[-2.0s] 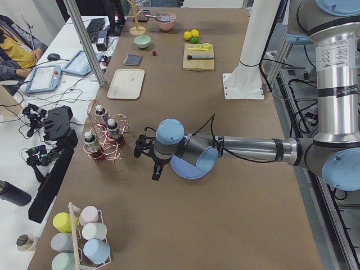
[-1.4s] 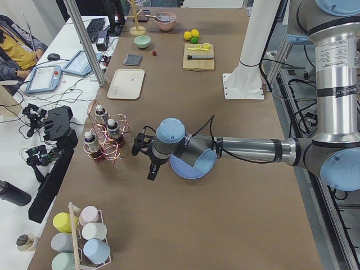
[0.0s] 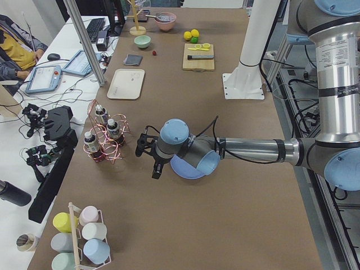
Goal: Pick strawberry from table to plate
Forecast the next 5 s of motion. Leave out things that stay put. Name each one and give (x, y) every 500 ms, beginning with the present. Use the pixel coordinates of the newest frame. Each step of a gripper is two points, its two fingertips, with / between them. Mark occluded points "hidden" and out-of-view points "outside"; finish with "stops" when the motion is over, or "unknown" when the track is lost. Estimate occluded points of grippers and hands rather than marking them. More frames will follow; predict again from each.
blue plate: (191, 160) (191, 160) (191, 160) (191, 160) (191, 160) (191, 160) (185, 146) (175, 123) (172, 99) (174, 85) (178, 82)
left gripper: (153, 178)/(157, 179) (158, 179)/(162, 180) (162, 180)/(166, 181) (167, 182)/(171, 183) (171, 182)/(175, 183) (175, 183)/(179, 184) (172, 169)/(176, 171) (166, 148)/(169, 149) (167, 118)/(170, 119) (173, 100)/(175, 101) (177, 96)/(181, 96)
right gripper: outside outside outside outside outside outside outside (168, 16)/(170, 16) (165, 24)/(167, 24) (161, 34)/(163, 35) (158, 45)/(160, 46)

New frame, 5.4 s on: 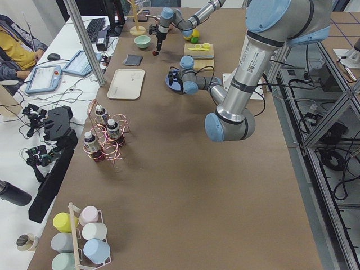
red strawberry: (154, 53) (154, 53) (155, 54) (156, 56) (163, 62) (173, 72) (183, 81) stops
left gripper: (181, 93)/(184, 93) (181, 95)/(184, 95) (176, 98)/(179, 98) (169, 101)/(173, 101) (163, 106)/(167, 107) (157, 113)/(160, 113) (151, 119)/(154, 120) (144, 121)/(148, 122) (129, 141)/(134, 142) (123, 154)/(128, 155) (125, 160)/(130, 161)
right gripper: (156, 53)/(158, 54) (154, 54)/(157, 55) (154, 55)/(157, 56) (155, 56)/(157, 57) (162, 62)/(164, 64) (172, 72)/(175, 73) (182, 80)/(184, 81) (175, 69)/(177, 69) (166, 36)/(168, 37) outside outside

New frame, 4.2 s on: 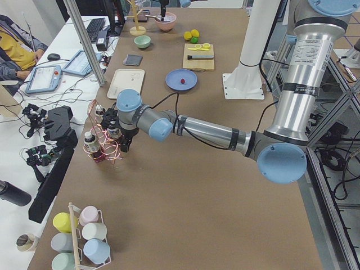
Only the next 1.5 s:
left gripper: (122, 151)/(127, 152) (124, 157)/(129, 158) (126, 163)/(131, 164) (129, 169)/(133, 170)

